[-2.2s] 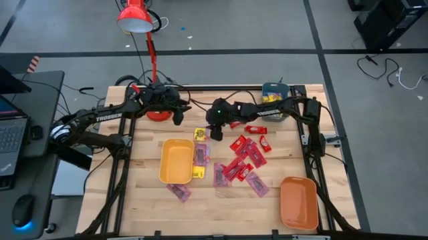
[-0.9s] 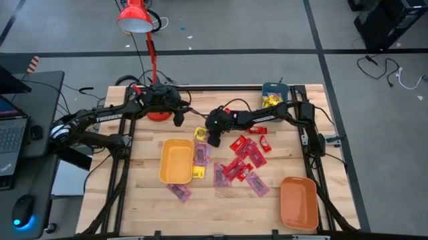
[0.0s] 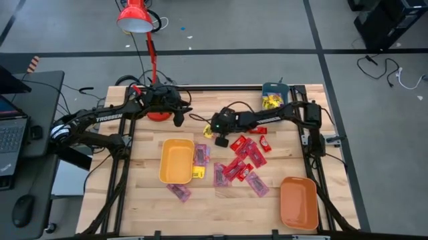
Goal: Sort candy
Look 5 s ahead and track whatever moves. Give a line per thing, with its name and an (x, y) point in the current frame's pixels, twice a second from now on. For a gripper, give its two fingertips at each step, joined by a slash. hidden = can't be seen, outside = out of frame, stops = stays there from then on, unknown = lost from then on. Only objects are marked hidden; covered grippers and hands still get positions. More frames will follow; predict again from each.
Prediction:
robot's left gripper: (191, 105)/(192, 109) (191, 105)/(192, 109) (192, 107)/(193, 111) (193, 109)/(194, 114) (193, 109)/(195, 113) (193, 108)/(195, 113) (193, 108)/(195, 113) (194, 107)/(196, 111) (199, 118)/(200, 122) (204, 119)/(205, 125) (205, 122)/(206, 129)

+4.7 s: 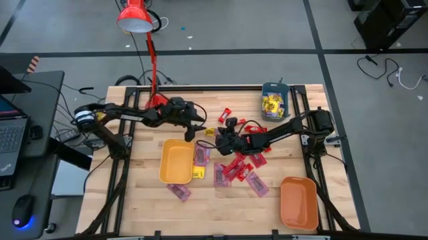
yellow candy packet: (212, 132) (212, 132) (212, 132) (212, 132) (213, 132) (216, 134) (219, 135) (220, 136) (220, 136) (222, 135) (227, 129)
robot's left gripper: (205, 121)/(206, 128) (206, 123)/(206, 130) (207, 125)/(208, 132) (207, 126)/(207, 130) (207, 127)/(207, 127) (210, 126)/(210, 126) (215, 132)/(215, 132) (217, 134)/(217, 134) (217, 135)/(217, 135) (216, 132)/(216, 132) (215, 128)/(215, 134)
robot's right gripper: (219, 129)/(219, 129) (219, 129)/(219, 129) (219, 129)/(219, 129) (219, 129)/(219, 129) (220, 127)/(220, 127) (224, 126)/(224, 124) (221, 137)/(222, 131) (223, 138)/(224, 129) (224, 140)/(224, 133) (224, 137)/(224, 136) (226, 133)/(226, 133)

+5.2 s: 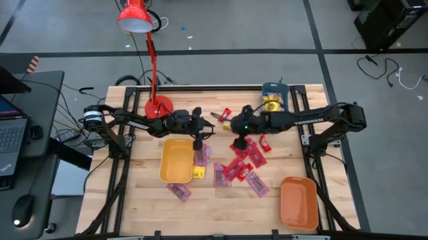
yellow candy packet: (229, 127) (259, 101) (274, 90) (274, 94) (273, 97) stops
robot's left gripper: (215, 126)/(215, 133) (214, 123)/(215, 130) (214, 123)/(215, 130) (214, 124)/(215, 130) (214, 124)/(215, 130) (215, 128)/(215, 135) (211, 127)/(211, 134) (200, 125)/(200, 132) (191, 130)/(191, 137) (191, 136)/(190, 143) (195, 128)/(195, 135)
robot's right gripper: (232, 128)/(232, 128) (261, 103)/(261, 103) (276, 90)/(276, 90) (269, 93)/(269, 93) (273, 95)/(274, 94) (253, 97)/(254, 95) (237, 115)/(238, 113) (223, 127)/(223, 125) (220, 132)/(220, 131) (216, 149)/(216, 147) (208, 160)/(208, 159)

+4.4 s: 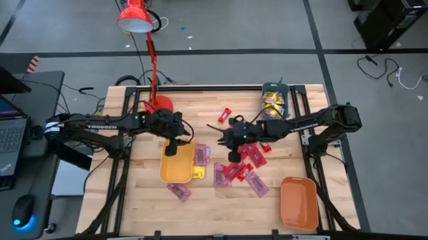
robot's left gripper: (191, 136)/(190, 143) (196, 130)/(195, 138) (196, 135)/(195, 142) (196, 150)/(195, 157) (195, 152)/(194, 160) (194, 150)/(193, 158) (188, 143)/(188, 151) stops
robot's right gripper: (218, 145)/(218, 144) (209, 158)/(209, 157) (204, 173)/(203, 169) (200, 181)/(200, 173) (203, 180)/(203, 171) (202, 179)/(202, 171) (203, 180)/(203, 172) (200, 180)/(201, 172) (202, 180)/(202, 172) (204, 179)/(204, 176) (205, 179)/(205, 179)

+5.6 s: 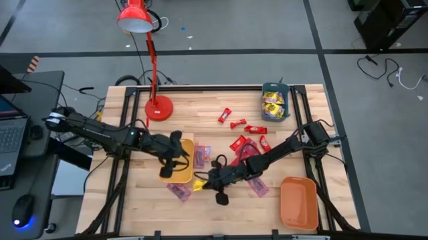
yellow candy packet: (199, 185) (191, 187) (187, 178) (187, 173) (190, 160) (194, 149) (197, 141) (198, 131) (203, 127) (229, 112) (260, 97)
robot's left gripper: (189, 157)/(187, 165) (184, 177)/(179, 184) (185, 172)/(182, 180) (188, 167)/(187, 172) (189, 157)/(189, 158) (193, 145)/(193, 145) (196, 138)/(196, 139) (196, 129)/(196, 130) (195, 129)/(195, 130) (190, 125)/(191, 127) (191, 123)/(191, 125)
robot's right gripper: (203, 189)/(203, 189) (196, 188)/(196, 188) (192, 180)/(192, 180) (191, 178)/(191, 178) (203, 159)/(204, 155) (205, 152)/(206, 143) (201, 144)/(202, 133) (205, 132)/(205, 131) (208, 127)/(208, 127) (238, 112)/(238, 112) (269, 95)/(269, 95)

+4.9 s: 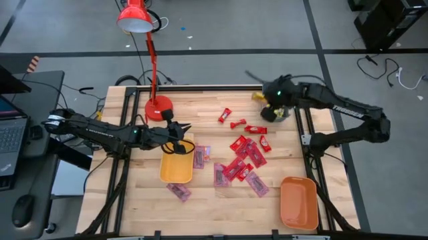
yellow candy packet: (259, 97) (267, 96) (276, 95) (276, 95) (276, 95) (276, 95) hidden (276, 96) stops
yellow and purple candy packet: (203, 154) (203, 154) (203, 154) (203, 154) (203, 154) (203, 154) (203, 154) (203, 154) (203, 154) (206, 151) (210, 146)
robot's left gripper: (190, 124)/(191, 126) (191, 123)/(191, 125) (190, 124)/(191, 126) (190, 124)/(191, 126) (190, 124)/(191, 125) (190, 124)/(191, 125) (190, 124)/(191, 126) (195, 137)/(195, 139) (193, 135)/(193, 137) (191, 128)/(191, 130) (189, 124)/(190, 125)
robot's right gripper: (266, 100)/(266, 100) (277, 101)/(277, 101) (279, 100)/(279, 100) (280, 100)/(280, 100) (282, 94)/(283, 93) (279, 95)/(281, 92) (262, 96)/(264, 93) (234, 122)/(235, 119) (215, 138)/(216, 134) (209, 143)/(209, 143) (209, 150)/(209, 150)

